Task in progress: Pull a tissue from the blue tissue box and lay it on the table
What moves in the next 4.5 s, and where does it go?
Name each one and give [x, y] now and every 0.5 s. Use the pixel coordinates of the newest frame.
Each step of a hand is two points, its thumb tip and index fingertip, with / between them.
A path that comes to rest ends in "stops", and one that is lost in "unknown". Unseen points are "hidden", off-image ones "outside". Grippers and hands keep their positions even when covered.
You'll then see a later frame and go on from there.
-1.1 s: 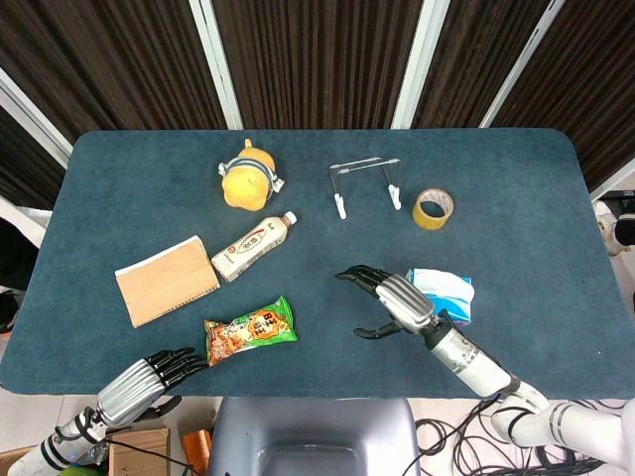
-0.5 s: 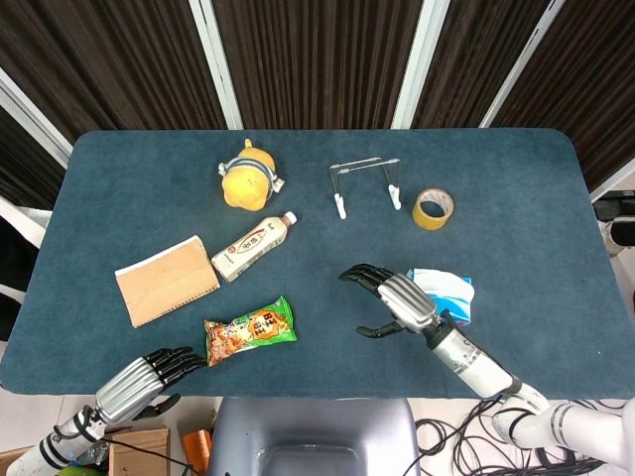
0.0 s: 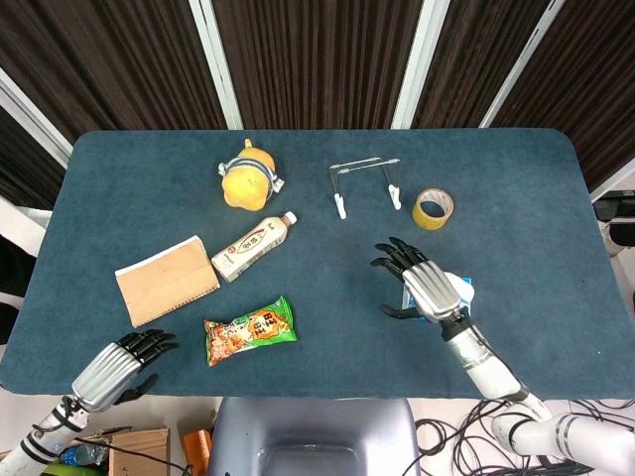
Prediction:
white tissue: [442, 284] [442, 284] [442, 284] [442, 284] [445, 287] [449, 285] [465, 277] [511, 285] [532, 311] [523, 333]
left robot hand: [157, 375]/[179, 345] [105, 345]/[116, 310] [90, 337]/[98, 301] [94, 338]/[103, 303] stops
right robot hand: [382, 306]/[370, 263] [416, 301]/[415, 258] [433, 301]/[433, 260] [439, 294]/[436, 271] [448, 285]/[444, 276] [453, 276]/[447, 273] [481, 263]/[474, 259] [537, 268]/[529, 261] [555, 285]/[565, 255] [541, 294]/[573, 237]

